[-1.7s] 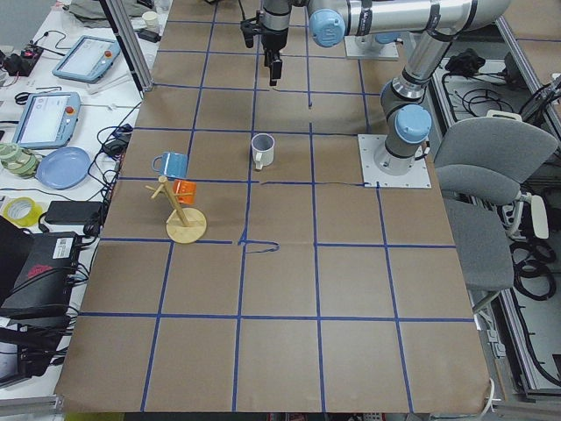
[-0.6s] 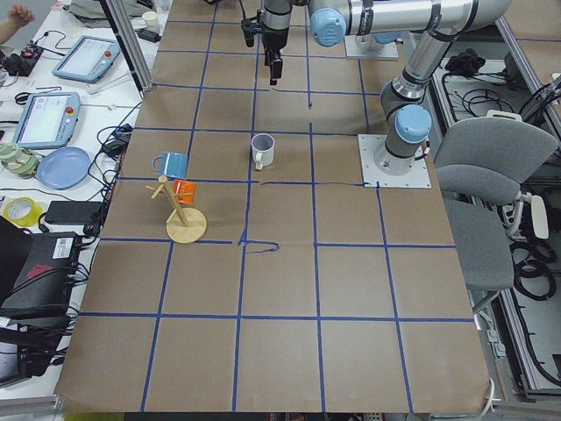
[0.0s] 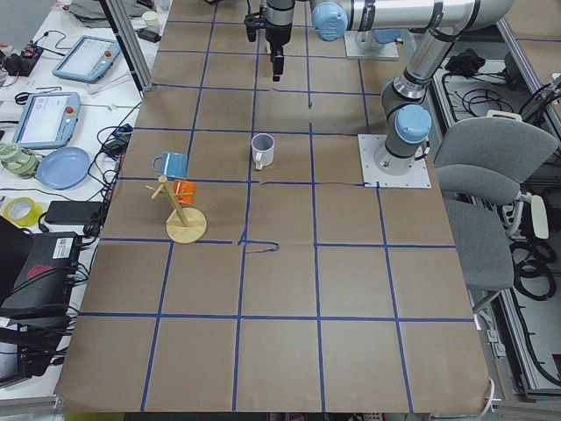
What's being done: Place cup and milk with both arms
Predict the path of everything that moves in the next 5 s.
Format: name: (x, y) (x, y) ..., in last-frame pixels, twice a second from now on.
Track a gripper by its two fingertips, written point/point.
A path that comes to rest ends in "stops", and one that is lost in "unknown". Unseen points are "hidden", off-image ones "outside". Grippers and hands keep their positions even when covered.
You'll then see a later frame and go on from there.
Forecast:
white mug: (262, 151) (262, 151) (262, 151) (262, 151) (262, 151) (262, 151) (262, 151) (262, 150) (260, 149) (241, 112) (242, 96)
right gripper: (276, 82)/(280, 75) (276, 83)/(279, 76) (275, 92)/(278, 85) (276, 115)/(278, 108) (276, 137)/(278, 132) (276, 152)/(277, 146) (273, 159)/(272, 152) (268, 161)/(266, 154) (266, 157)/(264, 151) (247, 116)/(245, 110) (248, 98)/(246, 93)

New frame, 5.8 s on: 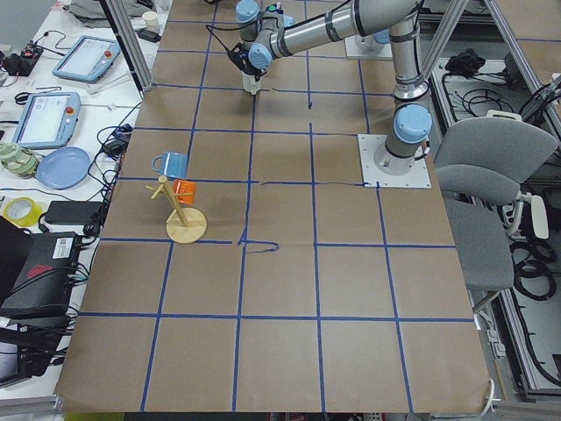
blue and white milk carton: (273, 29) (273, 29) (273, 29) (273, 29) (273, 29) (269, 32) (262, 38) (255, 44) (251, 48) stops
right gripper: (259, 81)/(257, 76) (252, 79)/(251, 74) (245, 78)/(246, 73) (243, 77)/(245, 71) (257, 78)/(258, 72) (265, 80)/(265, 74) (267, 82)/(268, 75) (270, 83)/(271, 76) stops
left gripper: outside outside outside (266, 13)/(281, 13) (266, 14)/(281, 14) (262, 19)/(277, 19) (254, 28)/(270, 28) (247, 38)/(263, 38) (243, 42)/(260, 42) stops

